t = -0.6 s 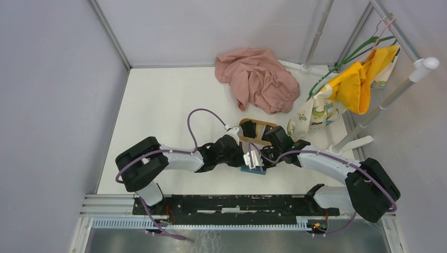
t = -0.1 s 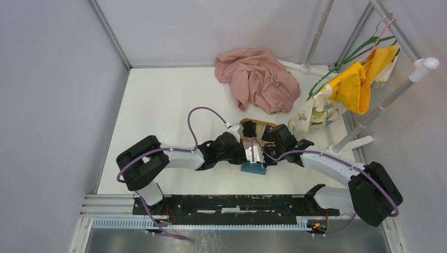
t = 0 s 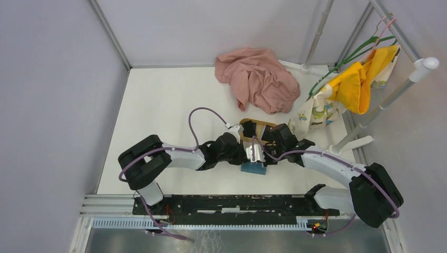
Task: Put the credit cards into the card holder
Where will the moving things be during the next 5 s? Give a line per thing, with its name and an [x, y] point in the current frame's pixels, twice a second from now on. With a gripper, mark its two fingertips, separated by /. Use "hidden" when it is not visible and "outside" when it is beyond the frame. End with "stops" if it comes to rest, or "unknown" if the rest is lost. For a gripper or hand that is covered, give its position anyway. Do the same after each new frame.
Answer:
robot's left gripper: [249, 160]/[249, 160] [250, 160]/[250, 160] [251, 160]/[251, 160] [251, 160]/[251, 160] [254, 157]/[254, 157] [257, 159]/[257, 159] [256, 160]/[256, 160] [257, 160]/[257, 160] [254, 162]/[256, 162] [228, 133]/[243, 136] [192, 122]/[211, 125]
robot's right gripper: [256, 160]/[256, 160] [256, 162]/[256, 162] [257, 162]/[257, 162] [256, 163]/[256, 163] [256, 163]/[256, 163] [256, 163]/[256, 163] [255, 163]/[255, 163] [255, 164]/[255, 164] [262, 168]/[257, 152] [269, 142]/[274, 120] [281, 116]/[299, 94]

